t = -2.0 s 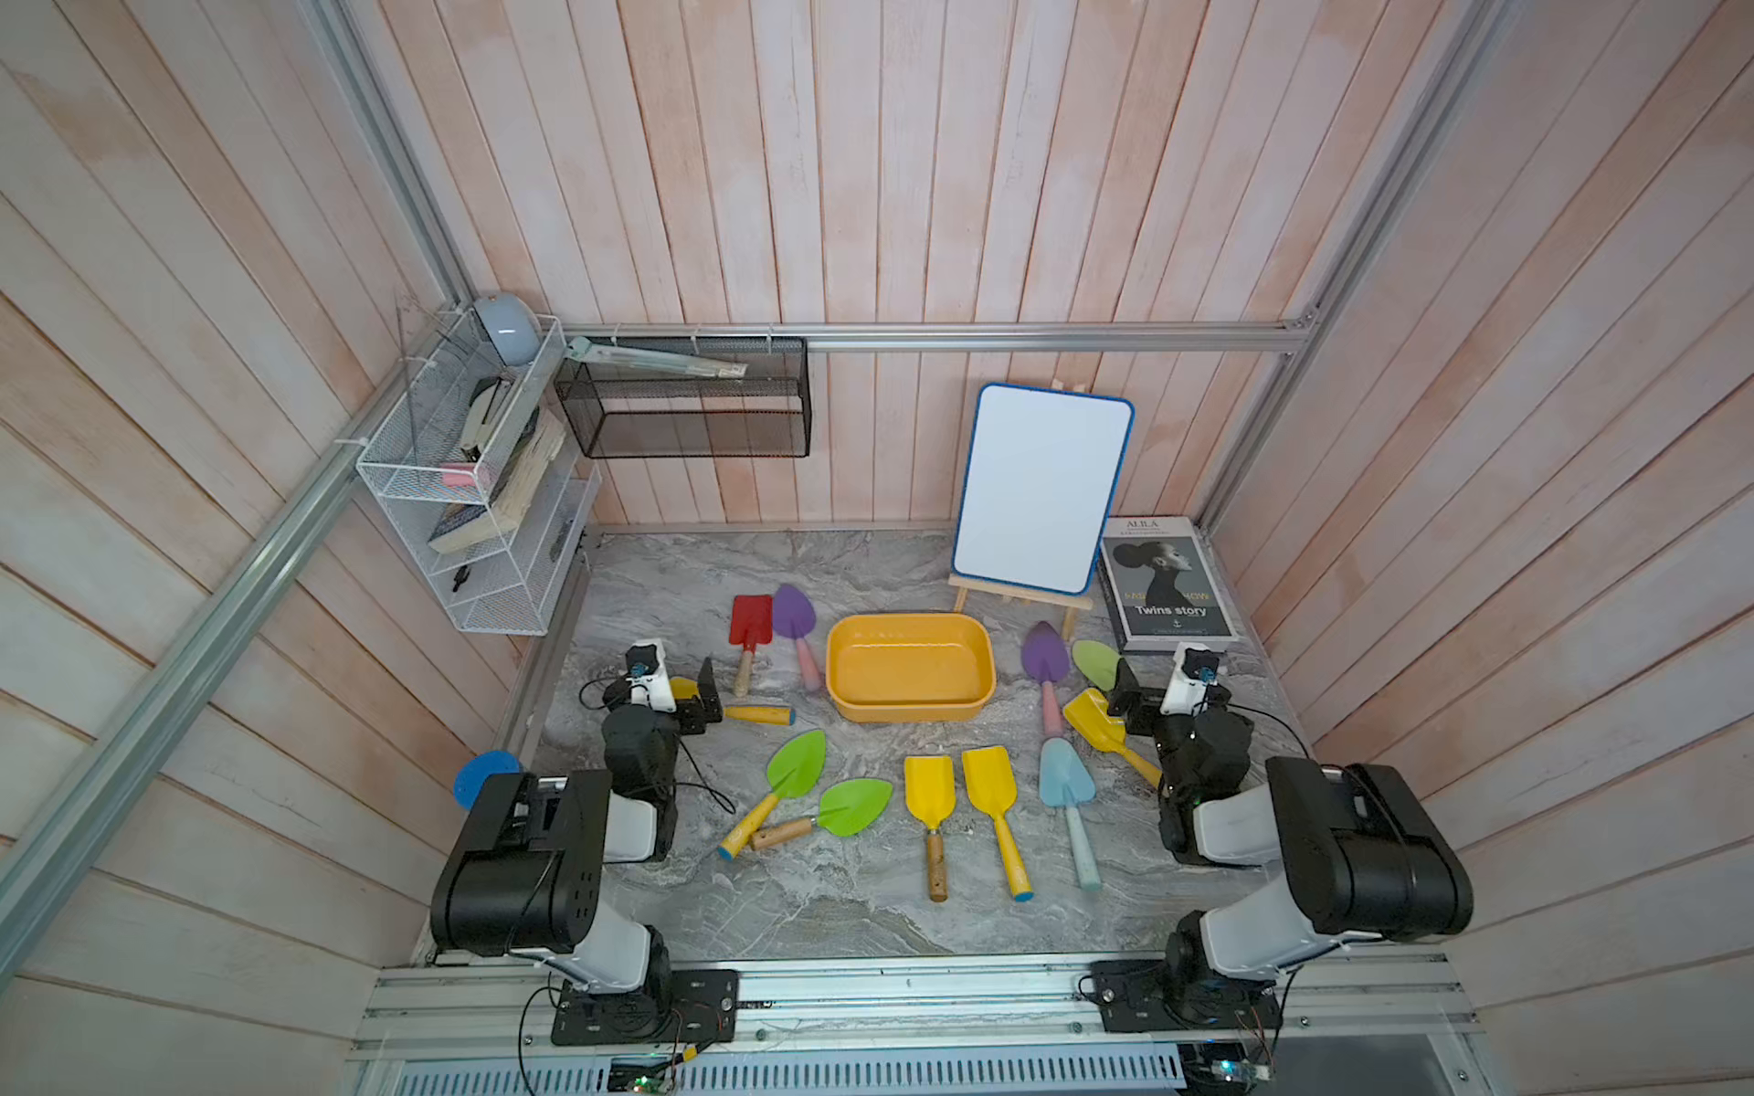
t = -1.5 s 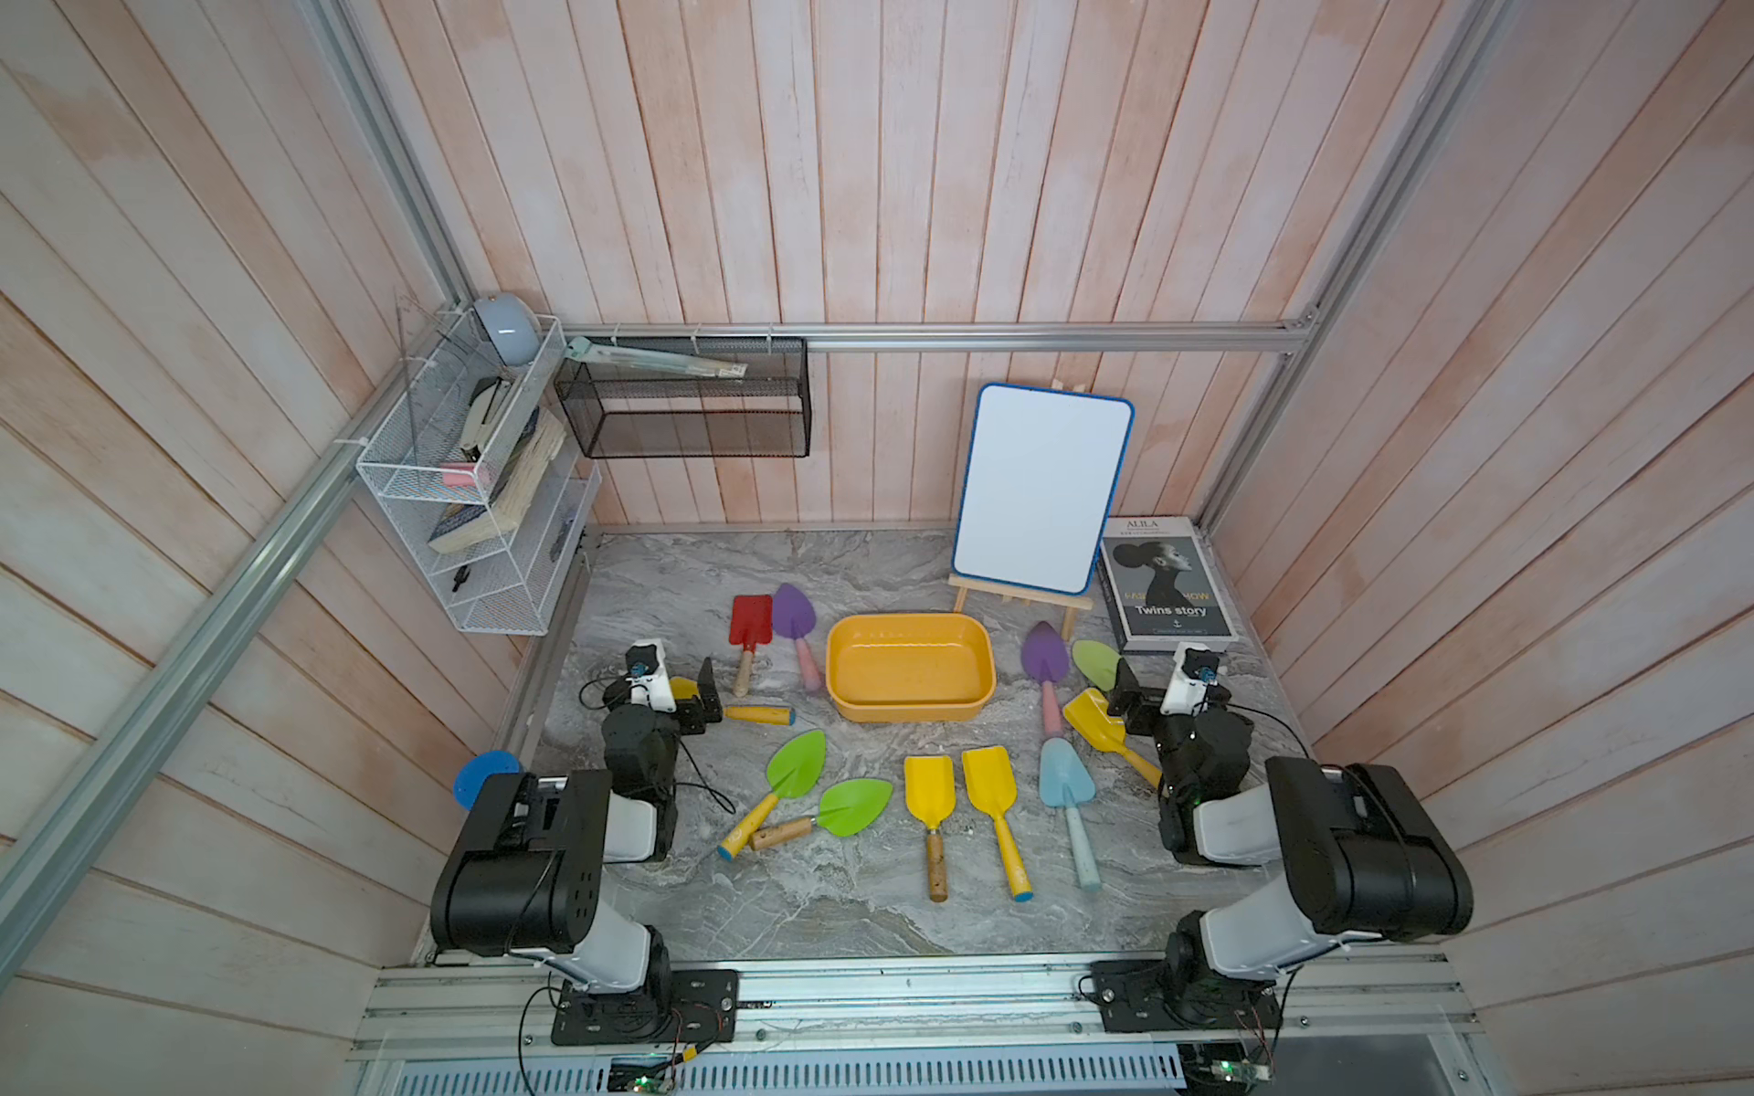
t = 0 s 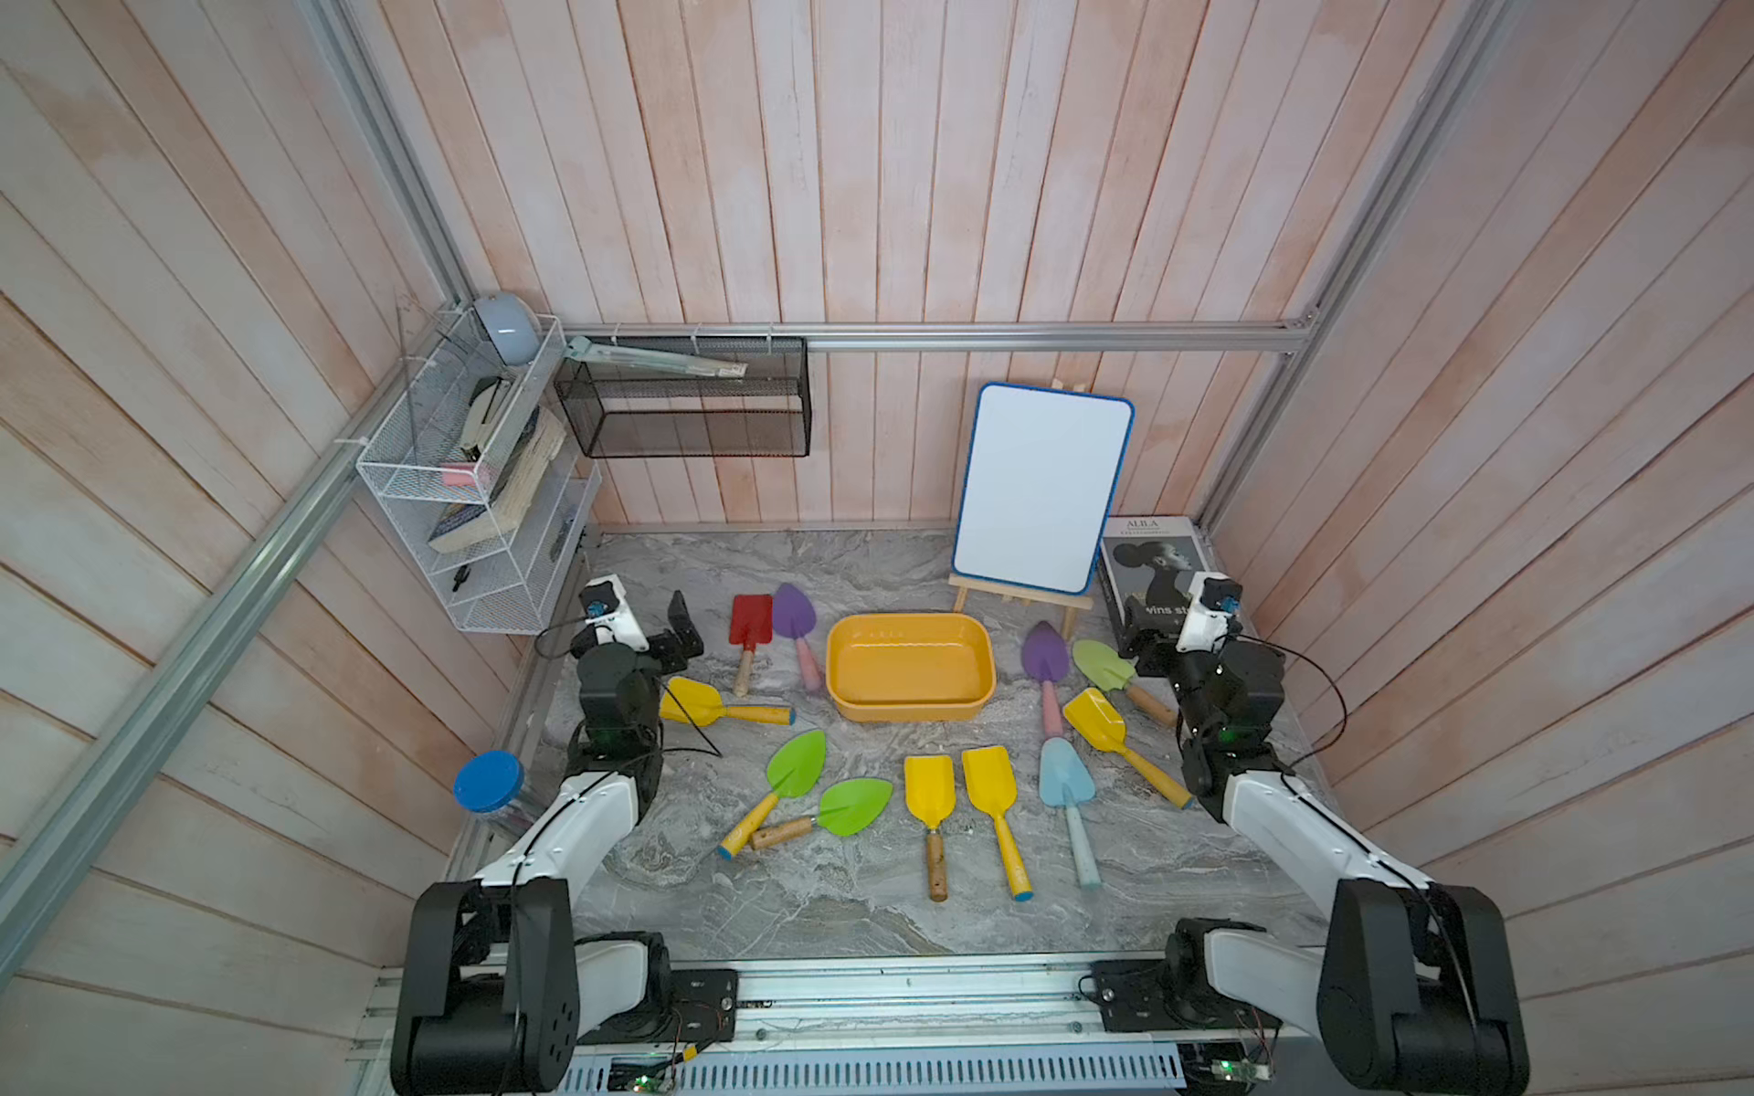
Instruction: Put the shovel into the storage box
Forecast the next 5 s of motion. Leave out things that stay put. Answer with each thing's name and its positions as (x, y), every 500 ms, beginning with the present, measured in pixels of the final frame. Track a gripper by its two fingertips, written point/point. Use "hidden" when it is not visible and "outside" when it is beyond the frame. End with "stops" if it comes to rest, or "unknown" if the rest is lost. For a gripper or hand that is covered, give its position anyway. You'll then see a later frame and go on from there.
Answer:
yellow storage box: (910, 666) (910, 666) (910, 666) (910, 665) (910, 664) (917, 663) (941, 654) (932, 632) (921, 640) (910, 648) (902, 656)
robot's left gripper: (611, 614)/(680, 596) (824, 649)/(888, 635) (896, 697)/(946, 643) (898, 735)/(932, 677) (904, 720)/(922, 682) (911, 718)/(919, 699) (917, 714)/(919, 709) (888, 652)/(892, 648) (844, 644)/(849, 643) (842, 647)/(847, 647) (850, 664)/(854, 664)
robot's right gripper: (1128, 601)/(1189, 603) (1064, 617)/(1117, 620) (1050, 650)/(1095, 657) (1038, 661)/(1080, 661) (1035, 662)/(1074, 662) (1034, 664)/(1072, 663) (1034, 667)/(1070, 666) (1038, 664)/(1075, 662) (1045, 668)/(1081, 669) (1042, 687)/(1078, 691) (1038, 696)/(1074, 701)

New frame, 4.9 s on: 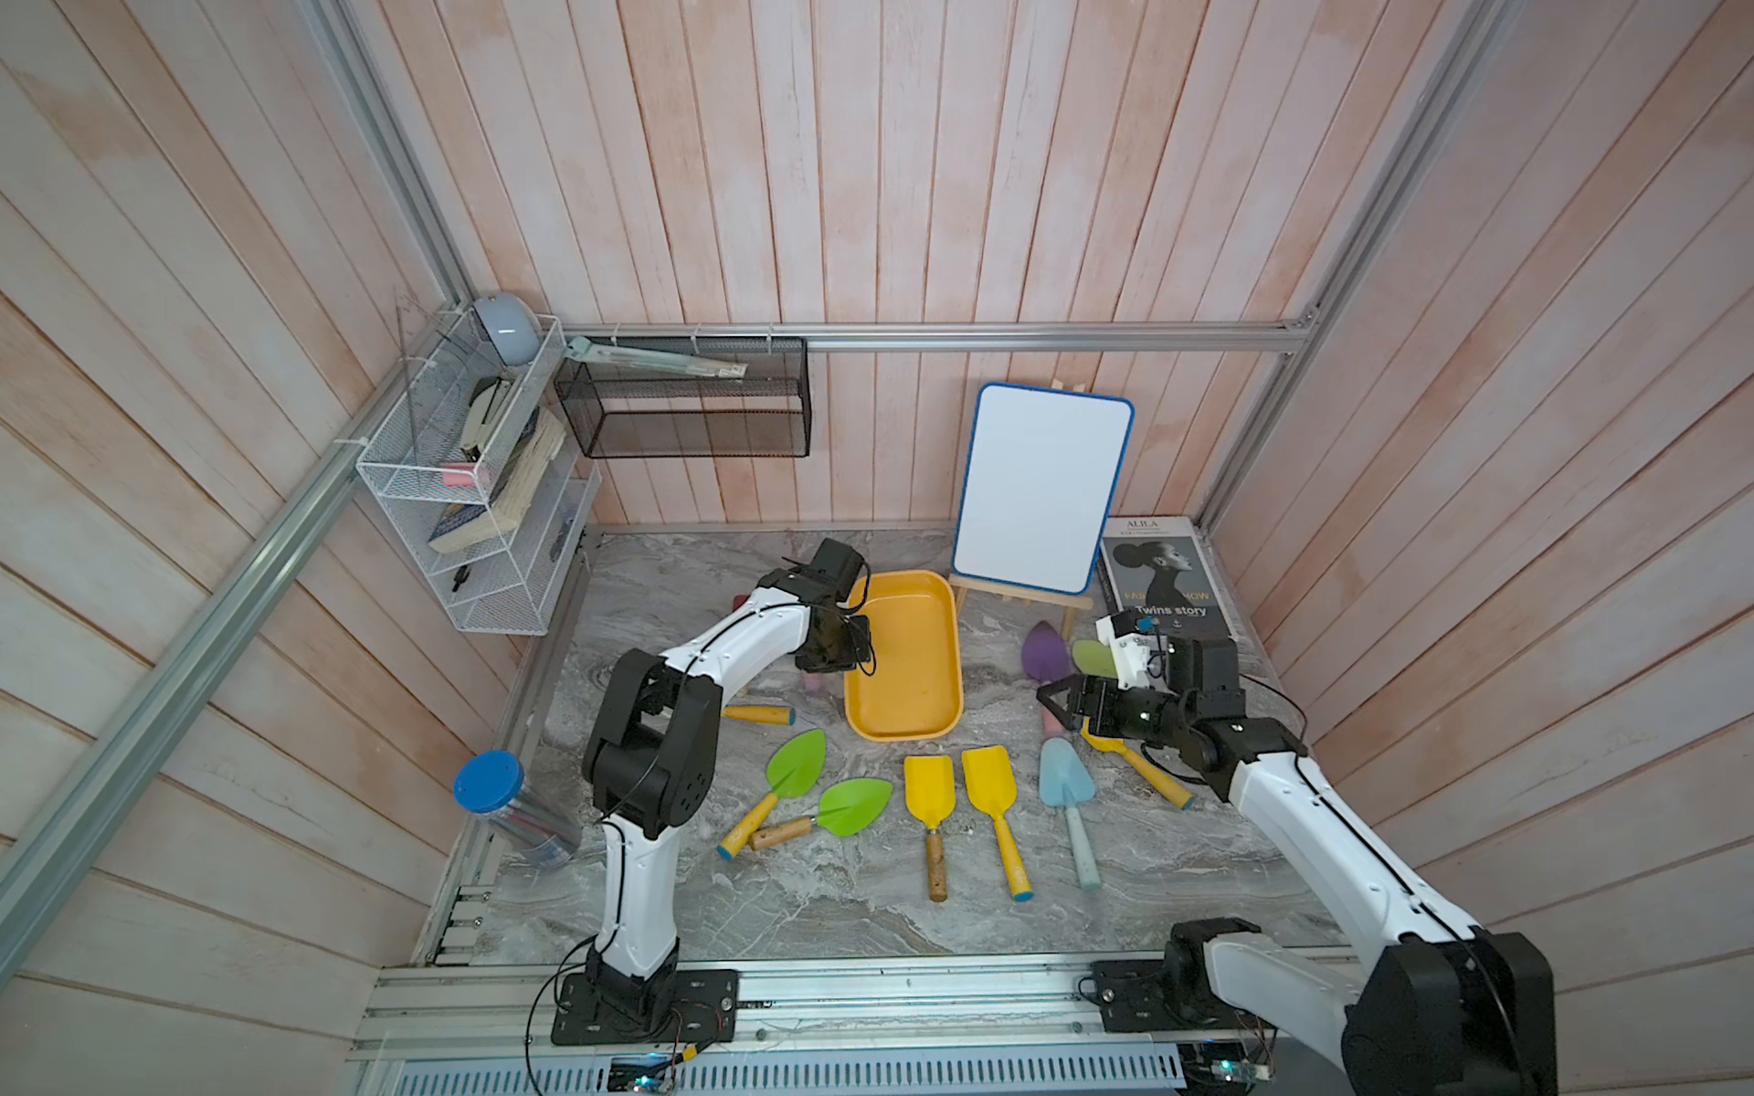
robot's left gripper: (850, 662)/(854, 661) (845, 665)/(850, 665) (853, 670)/(857, 669) (852, 674)/(857, 674) (847, 670)/(867, 669) (836, 606)/(869, 603) (807, 620)/(849, 613) (822, 611)/(861, 607) stops
robot's right gripper: (1039, 693)/(1075, 697) (1038, 697)/(1074, 702) (1037, 702)/(1074, 706) (1037, 703)/(1074, 706) (1037, 707)/(1073, 710) (1054, 691)/(1096, 698) (1120, 671)/(1180, 657) (1136, 717)/(1181, 696) (1140, 718)/(1172, 701) (1136, 717)/(1157, 707) (1132, 715)/(1146, 709)

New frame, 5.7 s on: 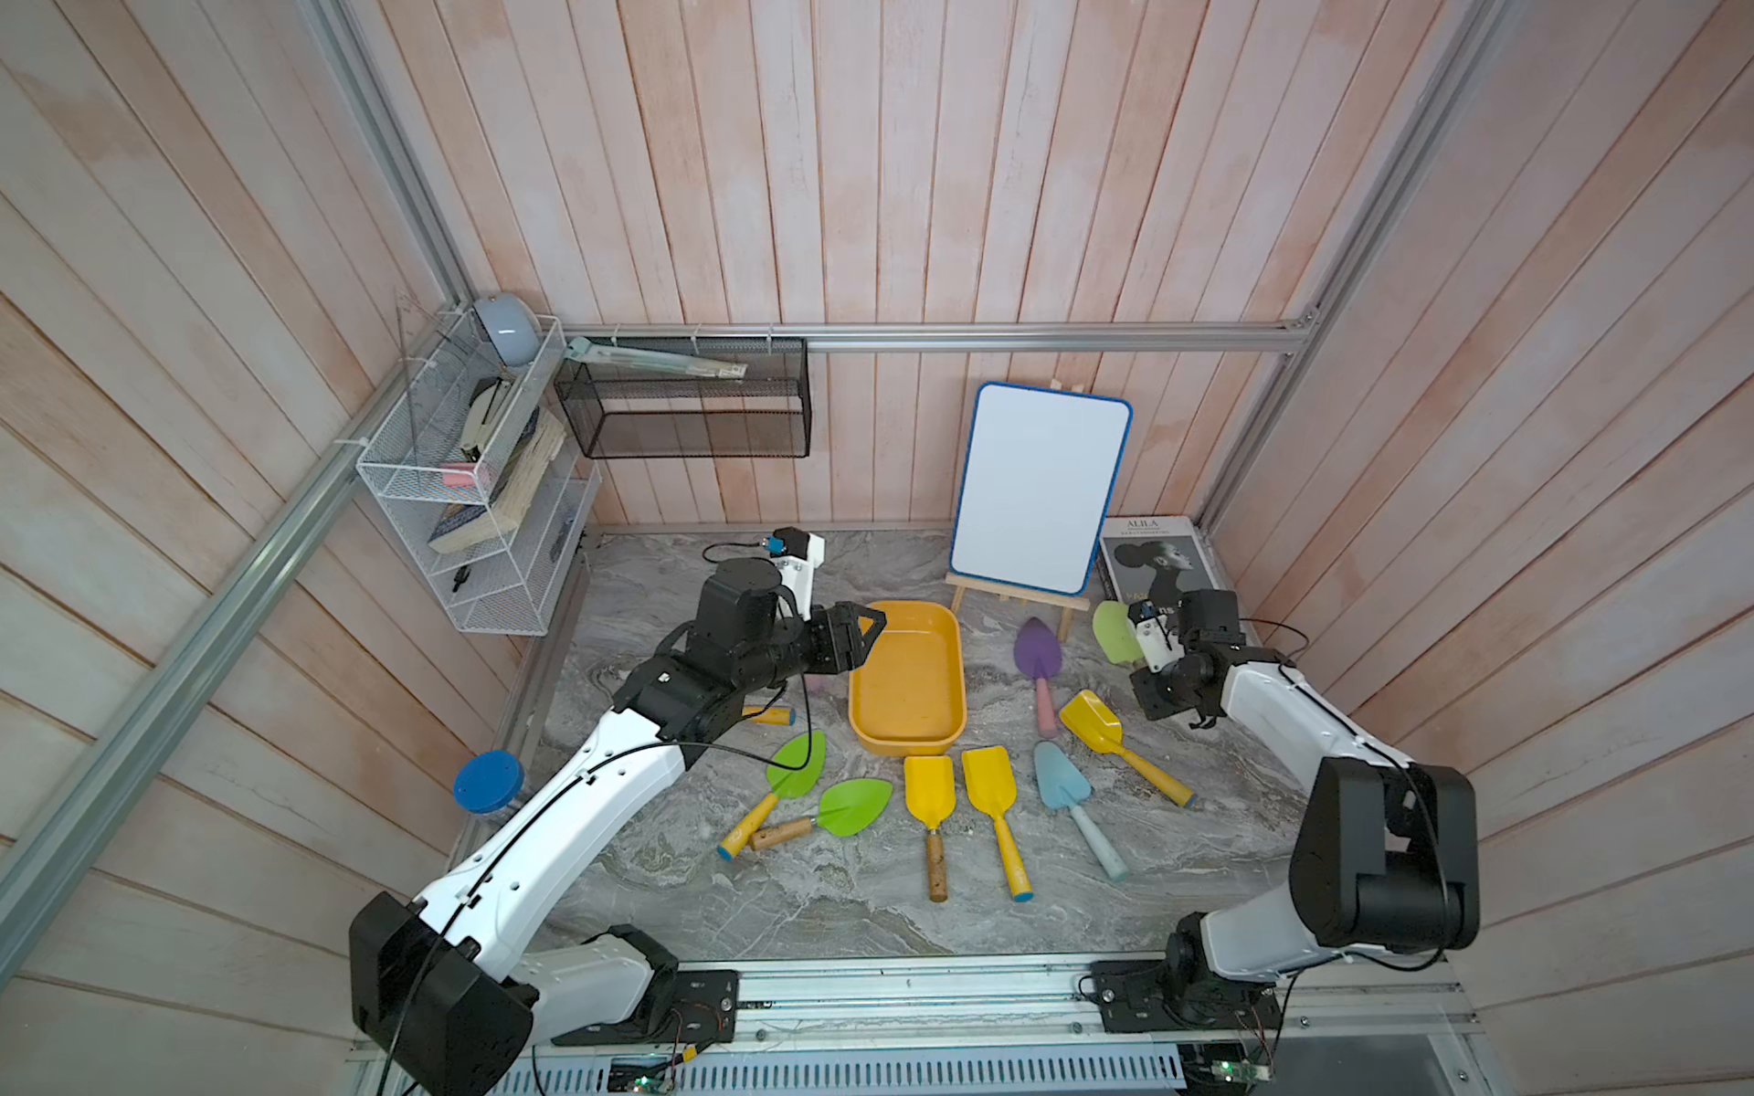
light green shovel with wooden handle: (1129, 649) (1072, 619) (994, 637) (976, 633) (968, 635) (944, 616) (923, 619) (922, 646) (924, 666) stops
robot's left gripper: (847, 621)/(885, 619) (901, 629)/(938, 632) (929, 634)/(954, 636) (936, 636)/(959, 637) (953, 637)/(955, 637) (934, 632)/(936, 632) (903, 588)/(904, 588) (915, 636)/(916, 635) (913, 655)/(915, 655) stops
robot's right gripper: (1144, 694)/(1161, 688) (1088, 673)/(1105, 665) (1001, 698)/(1016, 690) (987, 696)/(1002, 688) (979, 699)/(993, 691) (963, 700)/(1009, 677) (980, 708)/(1026, 684) stops

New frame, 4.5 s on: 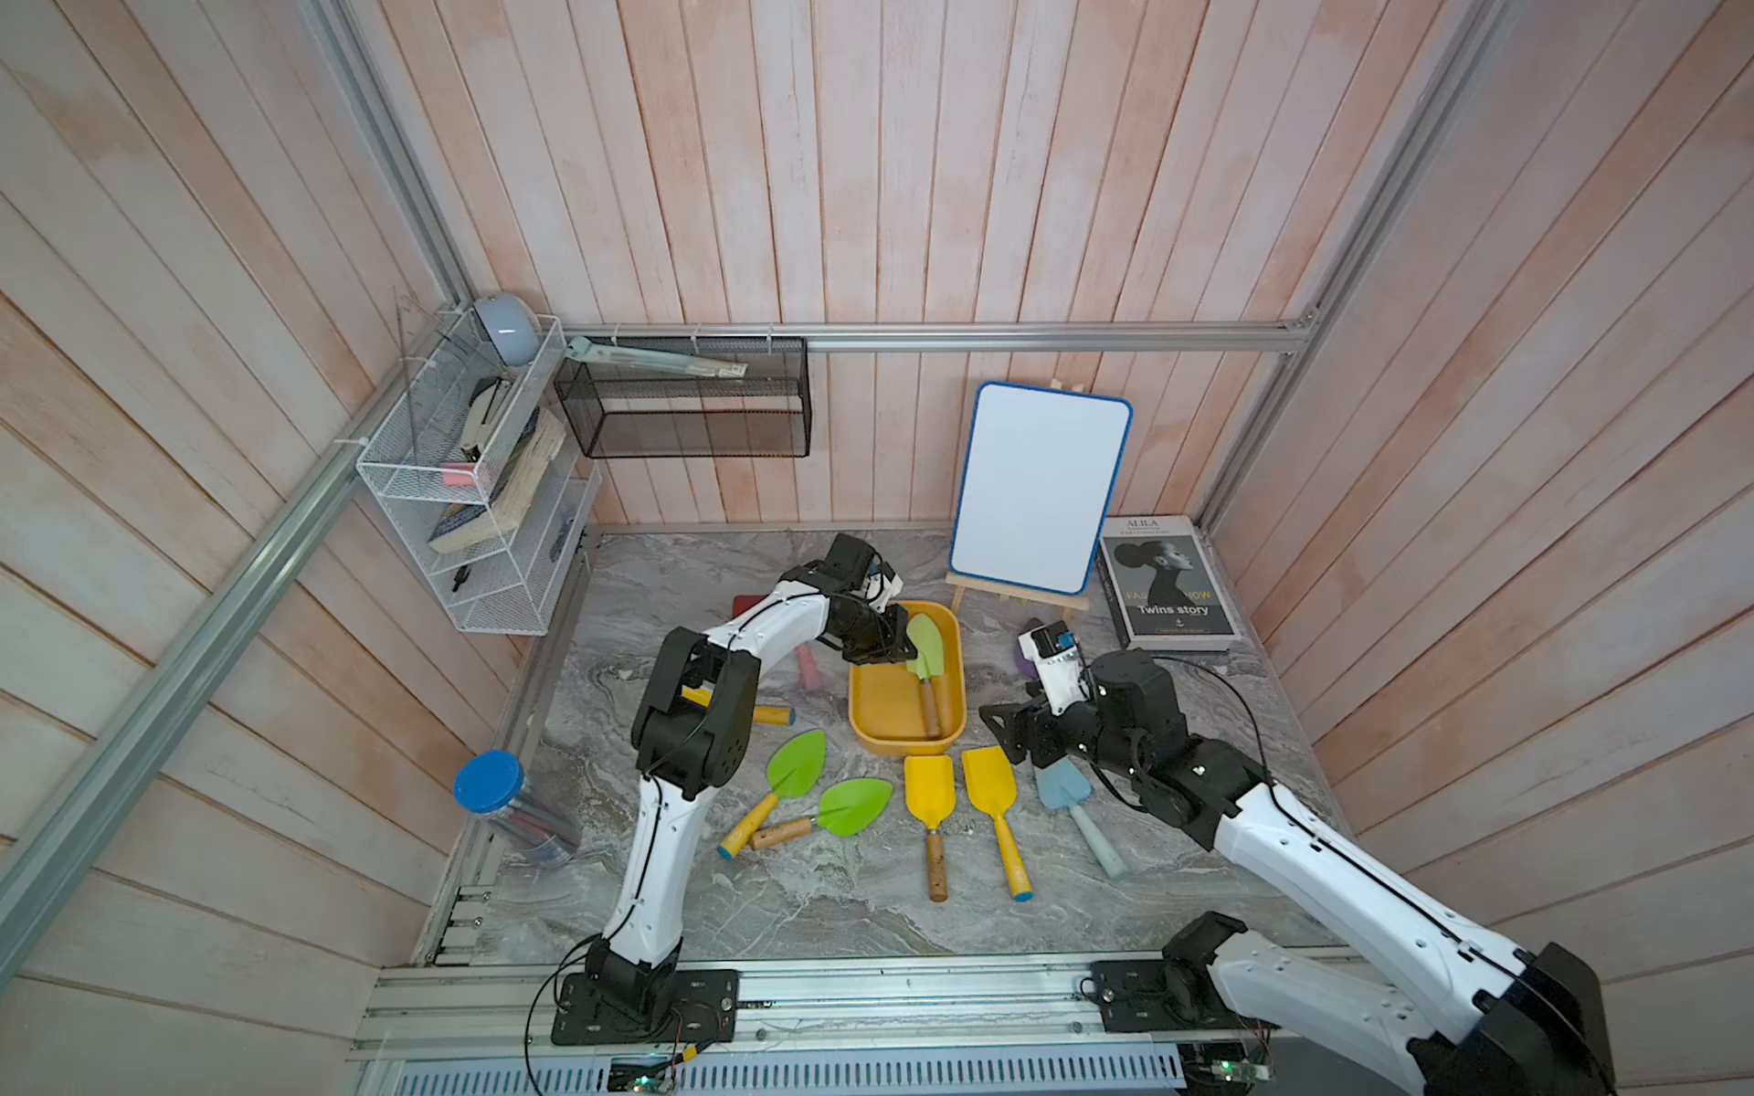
purple shovel with pink handle: (1039, 669) (1039, 669) (1039, 669) (1039, 669) (1039, 669) (1039, 669) (1037, 668) (1030, 663) (1028, 647) (1009, 641) (989, 638)
robot's left gripper: (915, 656)/(916, 655) (912, 665)/(921, 662) (901, 659)/(924, 655) (891, 656)/(919, 652) (904, 628)/(938, 622) (900, 642)/(932, 634) (903, 638)/(935, 630) (904, 639)/(935, 631) (911, 643)/(943, 635) (931, 649)/(960, 641) (942, 634)/(968, 627)
robot's right gripper: (981, 711)/(1027, 688) (983, 709)/(1029, 687) (986, 710)/(1032, 687) (1006, 703)/(1056, 692) (1045, 689)/(1088, 691) (1036, 700)/(1069, 700) (1034, 713)/(1054, 713) (1034, 714)/(1052, 713) (1032, 697)/(1049, 696) (1009, 707)/(1025, 704) (1001, 706)/(1017, 703)

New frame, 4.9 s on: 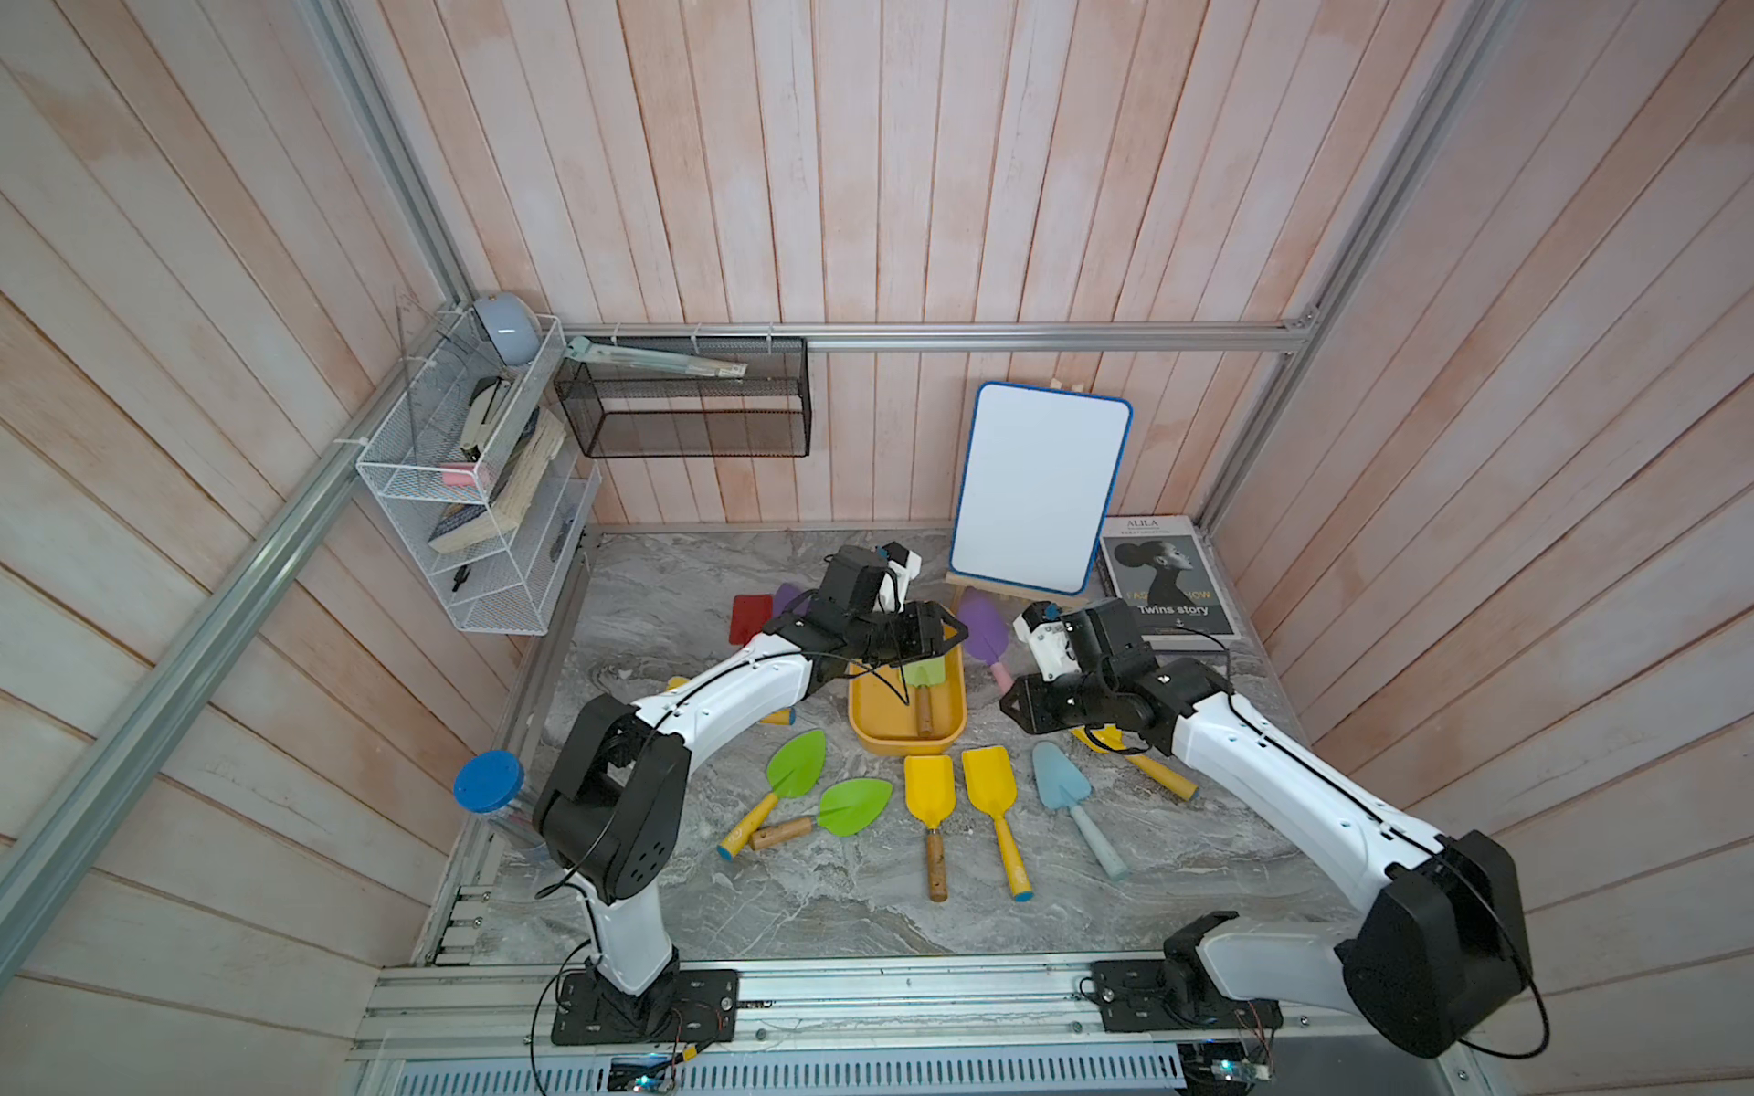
purple shovel with pink handle: (989, 638) (986, 640) (985, 639) (971, 633) (931, 627) (910, 643) (905, 661) (904, 672) stops
robot's left gripper: (940, 640)/(967, 632) (956, 640)/(972, 636) (967, 634)/(968, 633) (962, 636)/(964, 635) (921, 588)/(922, 588) (893, 634)/(894, 634) (892, 637)/(893, 637) (893, 654)/(894, 654) (894, 657)/(901, 656) stops

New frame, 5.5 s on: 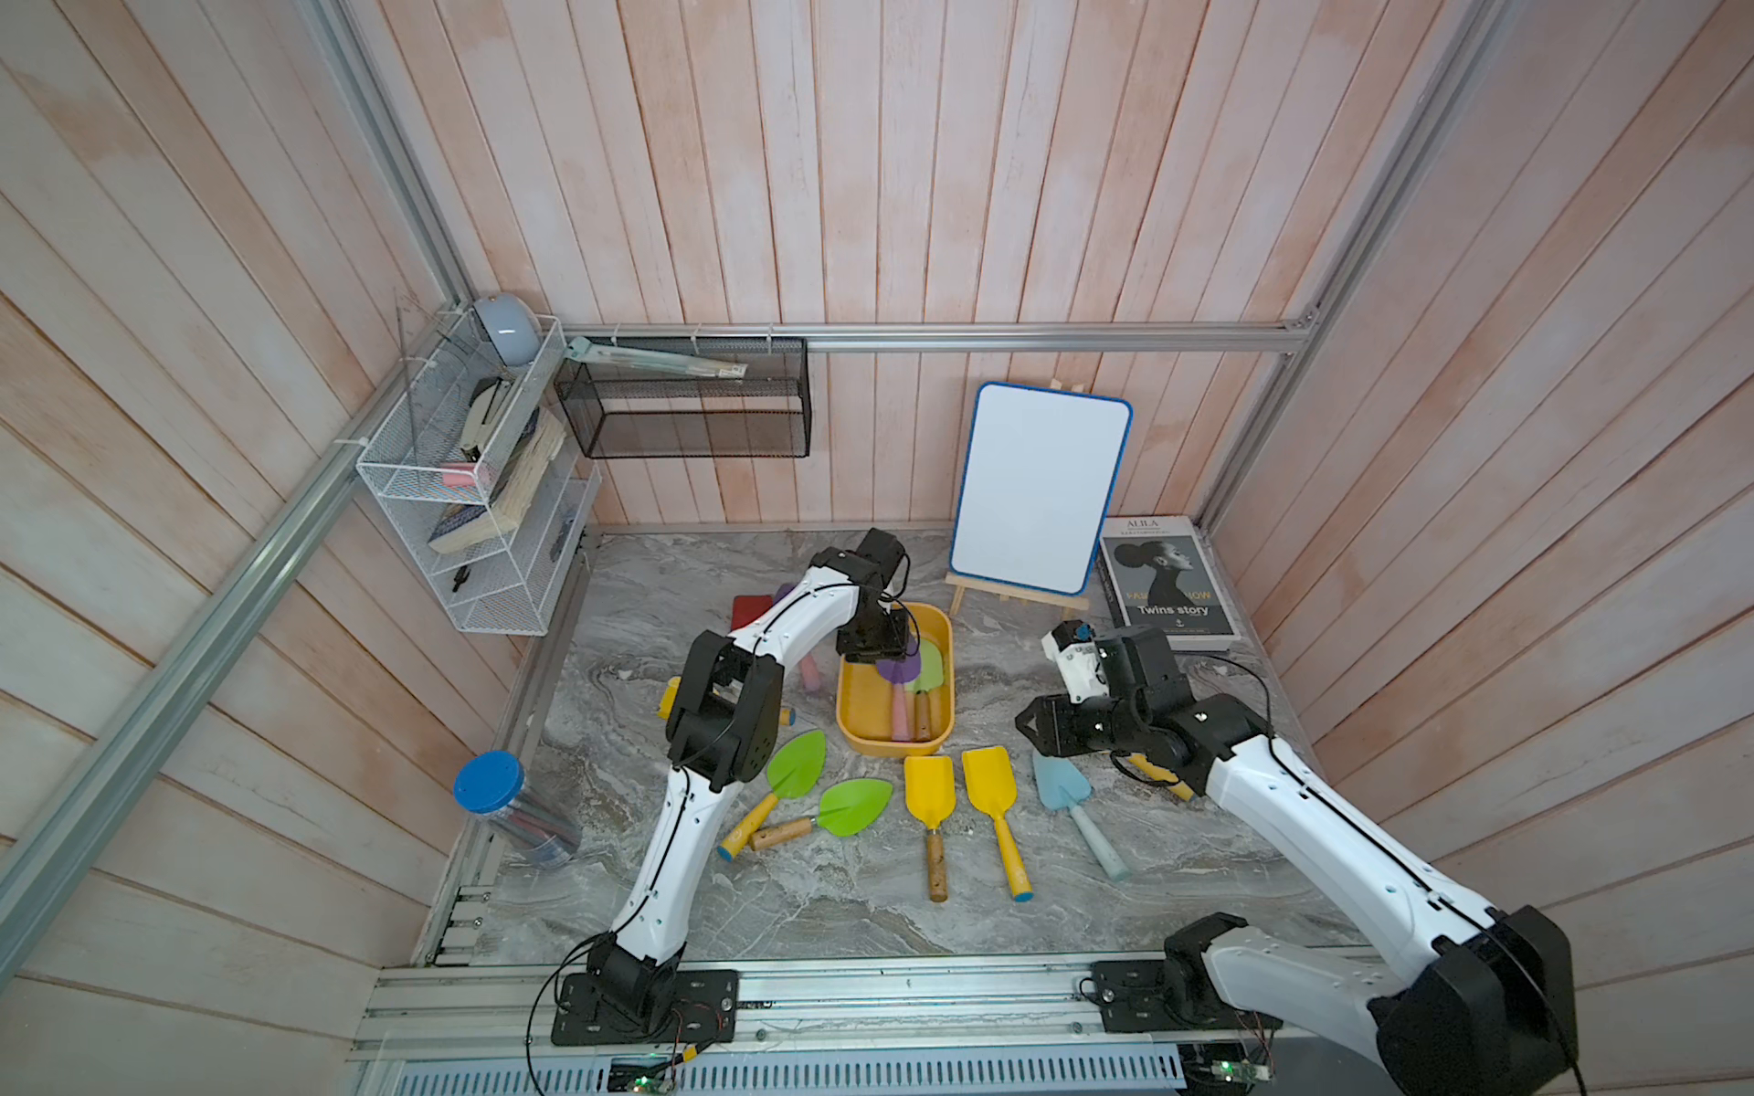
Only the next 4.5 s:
yellow shovel with yellow handle: (1118, 743) (1118, 743) (1118, 743) (1118, 743) (1118, 743) (1118, 743) (1118, 743) (1101, 711) (1079, 671) (1031, 639)
robot's left gripper: (877, 660)/(903, 658) (873, 651)/(902, 651) (889, 629)/(923, 629) (912, 654)/(949, 651) (918, 646)/(953, 643) (921, 645)/(956, 642) (926, 642)/(960, 639) (926, 640)/(961, 636) (925, 657)/(959, 653) (945, 659)/(978, 655)
robot's right gripper: (1017, 722)/(1046, 718) (1022, 719)/(1052, 716) (1104, 650)/(1142, 642) (1136, 782)/(1170, 746) (1143, 801)/(1173, 766) (1148, 797)/(1178, 765) (1152, 787)/(1173, 767) (1145, 776)/(1157, 764) (1119, 724)/(1132, 711) (1040, 699)/(1056, 691)

